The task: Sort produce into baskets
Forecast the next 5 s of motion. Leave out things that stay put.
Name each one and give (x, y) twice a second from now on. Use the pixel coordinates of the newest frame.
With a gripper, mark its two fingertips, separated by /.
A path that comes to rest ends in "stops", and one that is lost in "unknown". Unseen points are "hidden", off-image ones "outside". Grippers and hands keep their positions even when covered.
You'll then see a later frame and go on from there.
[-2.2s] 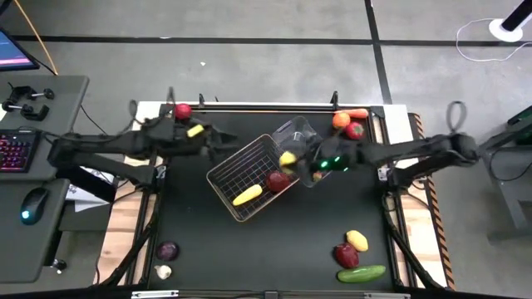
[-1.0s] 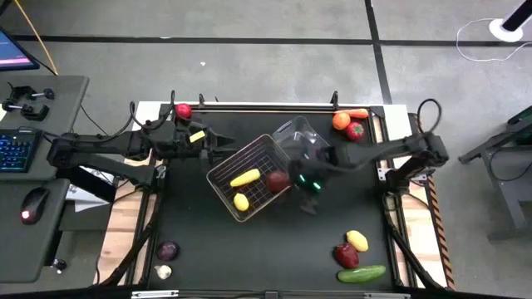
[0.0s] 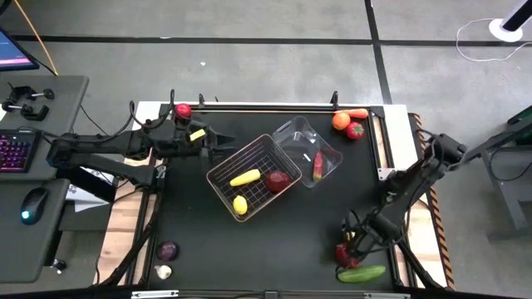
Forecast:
pale yellow mango: (357, 241) (354, 211) (341, 187) (286, 189) (253, 190) stops
dark red apple: (347, 255) (347, 257) (347, 259) (347, 259) (347, 259) (347, 259) (346, 259) (346, 258) (345, 258) (340, 238) (330, 191)
right gripper: (347, 232)/(354, 252) (351, 202)/(352, 221) (346, 177)/(343, 197) (298, 173)/(304, 199) (292, 181)/(299, 213) (338, 208)/(339, 245) (345, 235)/(346, 267) (341, 244)/(345, 271) (338, 246)/(343, 270) (335, 228)/(338, 251) (332, 180)/(325, 204)

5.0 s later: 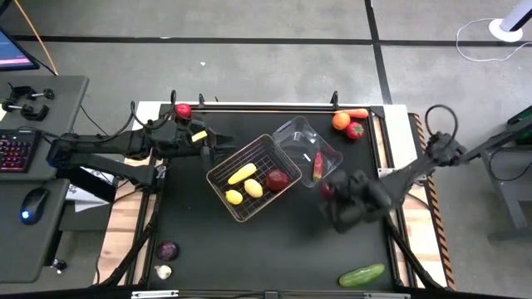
dark red apple: (330, 191) (292, 173) (262, 167) (253, 176) (258, 178) stops
bright red round fruit: (183, 111) (183, 111) (183, 111) (183, 111) (183, 111) (183, 111) (183, 111) (183, 111) (183, 112) (182, 112) (181, 130)
left gripper: (237, 148)/(236, 138) (232, 152)/(232, 143) (228, 153)/(229, 144) (217, 137)/(222, 129) (198, 109)/(209, 105) (187, 102)/(206, 101) (170, 100)/(202, 101) (170, 100)/(202, 100) (169, 101)/(201, 100) (169, 105)/(202, 105) (175, 119)/(208, 120)
right gripper: (332, 180)/(325, 204) (294, 162)/(292, 187) (267, 153)/(272, 180) (264, 151)/(276, 178) (272, 144)/(286, 162) (275, 156)/(291, 171) (277, 164)/(294, 179) (278, 166)/(295, 181) (279, 167)/(295, 182) (280, 169)/(296, 183) (284, 174)/(298, 189)

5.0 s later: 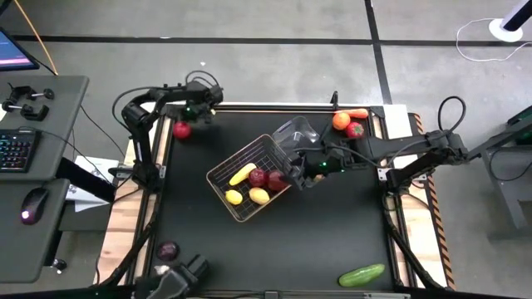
bright red round fruit: (181, 130) (176, 145) (187, 164) (199, 166) stops
left gripper: (175, 119)/(208, 120) (173, 135)/(204, 140) (172, 152)/(196, 150) (183, 150)/(205, 147) (186, 145)/(205, 153) (185, 149)/(203, 159) (185, 151)/(205, 161) (185, 153)/(206, 162) (185, 157)/(207, 167) (187, 159)/(209, 170) (191, 159)/(213, 169)
right gripper: (284, 174)/(298, 189) (291, 184)/(303, 199) (292, 189)/(303, 203) (292, 188)/(303, 203) (290, 186)/(301, 201) stops

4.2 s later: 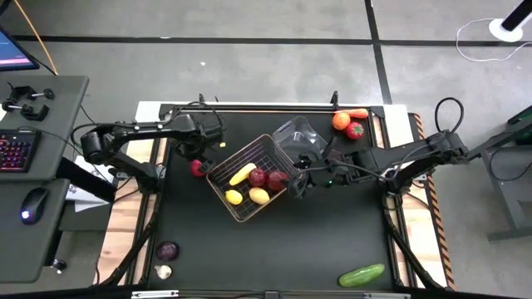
yellow lemon: (234, 197) (239, 200) (245, 202) (249, 204) stops
pale yellow mango: (259, 196) (262, 199) (265, 201) stops
dark red apple: (258, 178) (258, 182) (258, 185) stops
bright red round fruit: (199, 168) (200, 169) (201, 170) (201, 170) (201, 170) (206, 158) (211, 146) (216, 134) (257, 172) (266, 182) (278, 183)
dark red pomegranate: (278, 181) (275, 177) (273, 173) stops
left gripper: (185, 159)/(207, 170) (189, 159)/(211, 170) (192, 159)/(215, 169) (195, 159)/(217, 169) (192, 162)/(211, 173) (198, 156)/(213, 157) (203, 150)/(216, 142) (209, 145)/(218, 126) (250, 183)/(257, 163) (257, 193)/(265, 170) (250, 180)/(257, 162)
right gripper: (288, 183)/(299, 198) (288, 183)/(299, 198) (288, 183)/(299, 198) (288, 183)/(299, 198) (288, 183)/(299, 198) (290, 179)/(301, 194) (292, 174)/(304, 189) (293, 170)/(306, 185) (300, 160)/(314, 181) stops

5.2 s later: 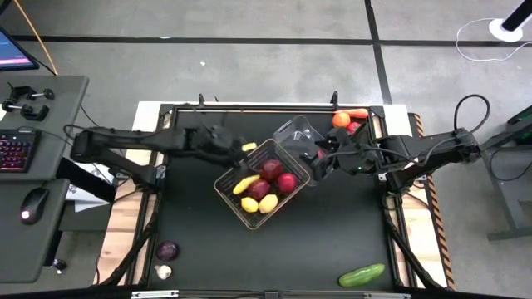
orange: (341, 120) (341, 120) (341, 120) (340, 121) (335, 120) (322, 118) (283, 164) (277, 164) (271, 166) (269, 174) (270, 179)
left gripper: (245, 170)/(253, 158) (234, 150)/(245, 138) (225, 132)/(238, 120) (223, 118)/(235, 108) (217, 113)/(232, 102) (216, 110)/(231, 100) (219, 103)/(233, 93) (217, 111)/(227, 101) (213, 124)/(218, 112) (218, 129)/(219, 118) (231, 132)/(228, 122)
right gripper: (301, 157)/(316, 180) (317, 128)/(340, 142) (329, 107)/(359, 113) (324, 113)/(357, 117) (322, 116)/(349, 121) (313, 115)/(333, 122) (280, 153)/(293, 172) (274, 153)/(286, 175) (270, 155)/(281, 178) (270, 162)/(282, 186) (272, 166)/(285, 192)

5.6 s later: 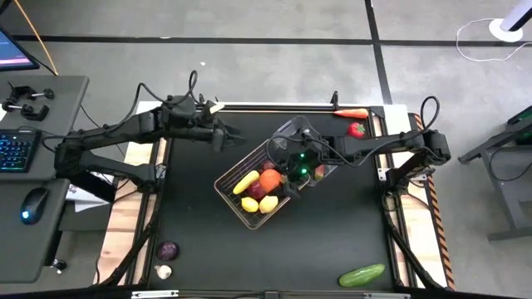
orange: (271, 180) (271, 178) (270, 176) (269, 193) (274, 189) stops
red strawberry: (356, 130) (356, 130) (356, 130) (356, 130) hidden (356, 130) (356, 130) (355, 131) (351, 126) (321, 133) (285, 149)
left gripper: (246, 140)/(241, 131) (246, 141)/(241, 131) (245, 142)/(241, 131) (245, 142)/(241, 131) (245, 142)/(241, 131) (245, 144)/(241, 129) (243, 141)/(238, 128) (244, 138)/(236, 126) (243, 137)/(236, 126) (227, 135)/(223, 122) (206, 132)/(207, 116)
right gripper: (274, 167)/(288, 194) (272, 165)/(286, 193) (271, 164)/(285, 191) (269, 171)/(284, 197) (282, 144)/(296, 165) (316, 127)/(337, 145) (332, 119)/(361, 139) (341, 123)/(370, 139) (340, 121)/(364, 131) (315, 126)/(331, 140) (283, 140)/(293, 160)

